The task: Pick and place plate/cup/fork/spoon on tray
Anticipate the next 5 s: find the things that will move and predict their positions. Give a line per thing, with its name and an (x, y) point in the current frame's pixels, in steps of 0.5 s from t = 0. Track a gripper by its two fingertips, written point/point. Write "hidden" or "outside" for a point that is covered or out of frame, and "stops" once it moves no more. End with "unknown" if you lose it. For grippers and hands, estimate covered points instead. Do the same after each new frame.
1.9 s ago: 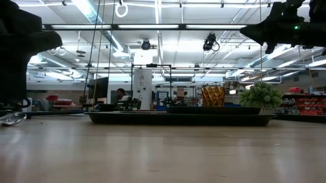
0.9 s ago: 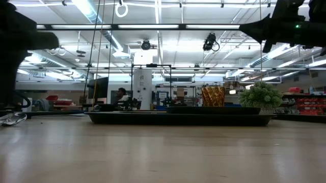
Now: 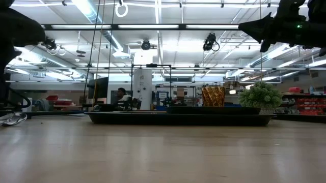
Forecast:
metal spoon with wooden handle: (4, 121) (4, 121) (4, 121) (4, 121) (4, 121) (4, 121) (4, 121) (4, 121) (4, 121) (10, 121) (16, 118)
robot's right gripper: (240, 25)/(240, 25) (240, 25)/(240, 25) (240, 24)/(240, 24) (240, 24)/(240, 24) (240, 24)/(240, 24) (240, 24)/(240, 24) (240, 24)/(240, 24) (240, 23)/(240, 23) (241, 21)/(241, 21) (242, 17)/(242, 17) (242, 17)/(242, 17)

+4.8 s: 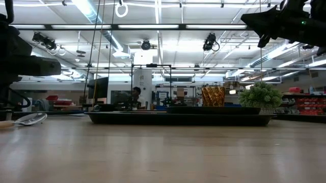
metal spoon with wooden handle: (16, 121) (15, 114) (32, 105) (81, 90) (128, 94) (128, 110) hidden hidden hidden hidden hidden
robot's left gripper: outside outside outside/(7, 111) (67, 96)/(73, 96) (119, 98)/(123, 98) (123, 118)/(127, 119) (118, 119)/(128, 120) (125, 101)/(135, 102) (158, 81)/(165, 81) (152, 59)/(154, 58) (136, 5)/outside
robot's right gripper: (242, 17)/(242, 17) (242, 17)/(242, 17) (242, 17)/(242, 17) (243, 16)/(243, 17) (243, 16)/(243, 16) (245, 11)/(245, 11) (246, 9)/(246, 10) (246, 12)/(246, 12) (239, 34)/(239, 34) (238, 46)/(238, 46) (237, 49)/(237, 49)

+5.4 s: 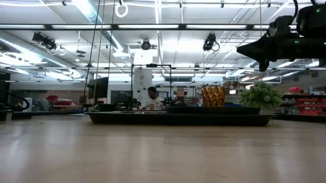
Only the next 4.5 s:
robot's left gripper: outside outside outside outside (63, 20)/(46, 11) (58, 15)/(40, 5) (57, 11)/(39, 1) stops

